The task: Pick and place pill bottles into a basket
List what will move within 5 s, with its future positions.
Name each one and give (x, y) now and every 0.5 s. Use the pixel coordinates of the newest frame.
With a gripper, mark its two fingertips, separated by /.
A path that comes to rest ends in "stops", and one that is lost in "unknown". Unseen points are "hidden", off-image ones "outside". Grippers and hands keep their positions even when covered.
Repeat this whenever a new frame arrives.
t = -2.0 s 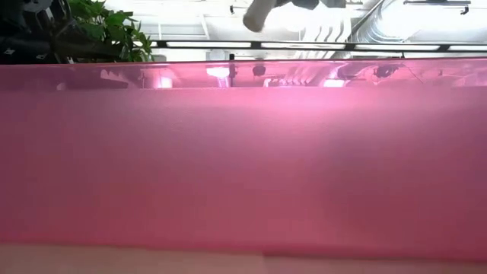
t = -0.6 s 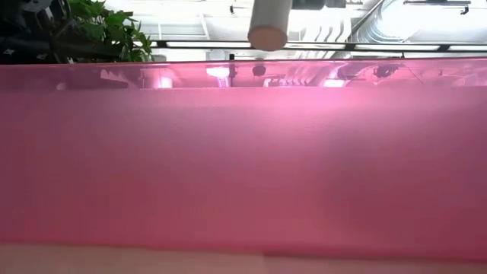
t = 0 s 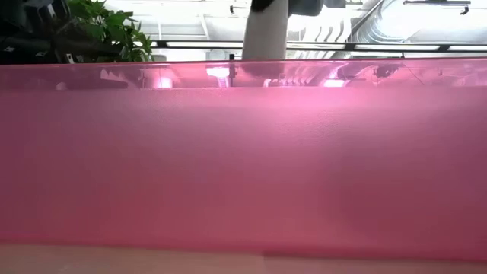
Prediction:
white pill bottle: (266, 37) (287, 89) (334, 110) (347, 120) hidden hidden hidden hidden hidden hidden hidden
robot's right gripper: (261, 11)/(269, 31) (271, 60)/(277, 77) (331, 69)/(331, 82) (338, 100)/(339, 106) (376, 137)/(375, 137) (369, 154)/(369, 152) (353, 135)/(354, 137) (344, 70)/(347, 92) (320, 33)/(325, 59) outside (257, 39)/(269, 44)

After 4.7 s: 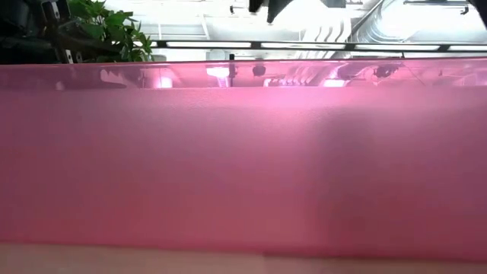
robot's left gripper: (126, 81)/(120, 43) (126, 81)/(120, 43) (128, 80)/(122, 44) (133, 50)/(126, 18) (126, 21)/outside (128, 30)/(130, 3) (151, 16)/outside (181, 17)/(188, 2) (209, 35)/(214, 23) (211, 44)/(215, 35) (207, 69)/(209, 63)
robot's right gripper: (258, 13)/(271, 22) (255, 52)/(266, 58) (256, 57)/(265, 69) (265, 70)/(275, 79) (273, 78)/(283, 82) (300, 24)/(306, 37) (326, 4)/(328, 22) (340, 36)/(343, 55) (357, 48)/(357, 72) stops

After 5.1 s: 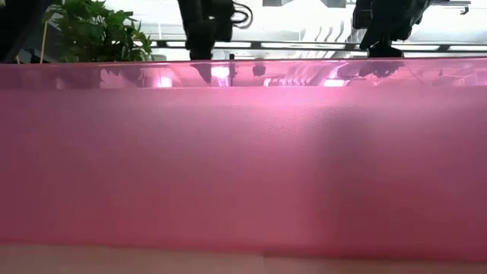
robot's left gripper: (208, 74)/(209, 69) (204, 99)/(205, 95) (202, 120)/(204, 118) (198, 123)/(207, 120) (192, 129)/(208, 126) (190, 138)/(206, 136) (191, 143)/(207, 141) (191, 143)/(207, 141) stops

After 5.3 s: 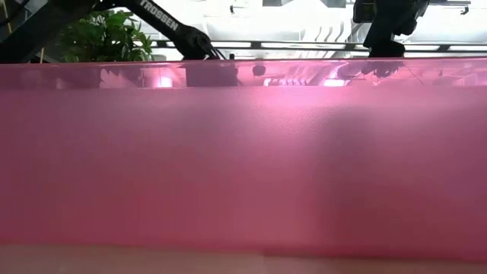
white pill bottle: hidden hidden (256, 69) (255, 30) hidden hidden hidden hidden hidden (209, 65) (208, 90)
robot's left gripper: (198, 140)/(207, 138) (221, 110)/(230, 107) (243, 62)/(252, 57) (244, 21)/(252, 12) outside outside outside outside outside (208, 42)/(199, 23) (211, 72)/(197, 55)
robot's right gripper: (364, 48)/(361, 72) (363, 48)/(362, 72) (363, 50)/(361, 73) (363, 50)/(361, 73) (362, 50)/(361, 73) (363, 49)/(361, 72) (358, 39)/(359, 67) (339, 24)/(340, 54) (336, 25)/(338, 54) stops

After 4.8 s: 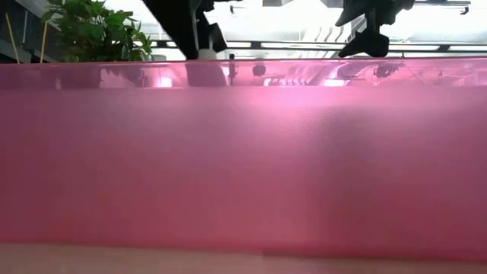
robot's left gripper: (208, 61)/(195, 43) (231, 76)/(220, 61) (246, 95)/(232, 86) (268, 85)/(257, 76) (263, 109)/(251, 101) (278, 105)/(266, 93) (287, 98)/(281, 91) outside outside outside outside
robot's right gripper: (335, 26)/(338, 55) (334, 26)/(338, 55) (334, 26)/(338, 55) (334, 27)/(338, 56) (334, 27)/(338, 56) (334, 27)/(338, 56) (335, 28)/(339, 56) (338, 27)/(340, 56) outside/(350, 32) outside/(359, 16) outside/(360, 1)

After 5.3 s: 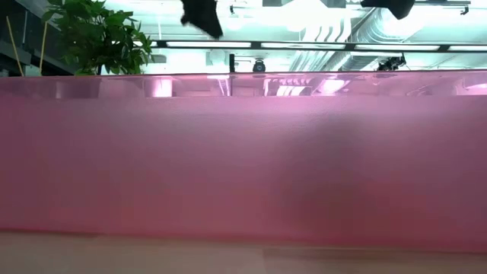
robot's left gripper: (217, 28)/(221, 24) (211, 83)/(215, 80) (213, 107)/(218, 103) (207, 110)/(215, 105) (199, 126)/(216, 118) (205, 137)/(223, 132) (207, 145)/(225, 142) (208, 146)/(226, 144) (209, 146)/(223, 144) (213, 146)/(222, 143) (229, 125)/(237, 122)
robot's right gripper: outside/(360, 3) outside/(364, 8) outside/(364, 9) outside/(362, 11) outside/(359, 14) stops

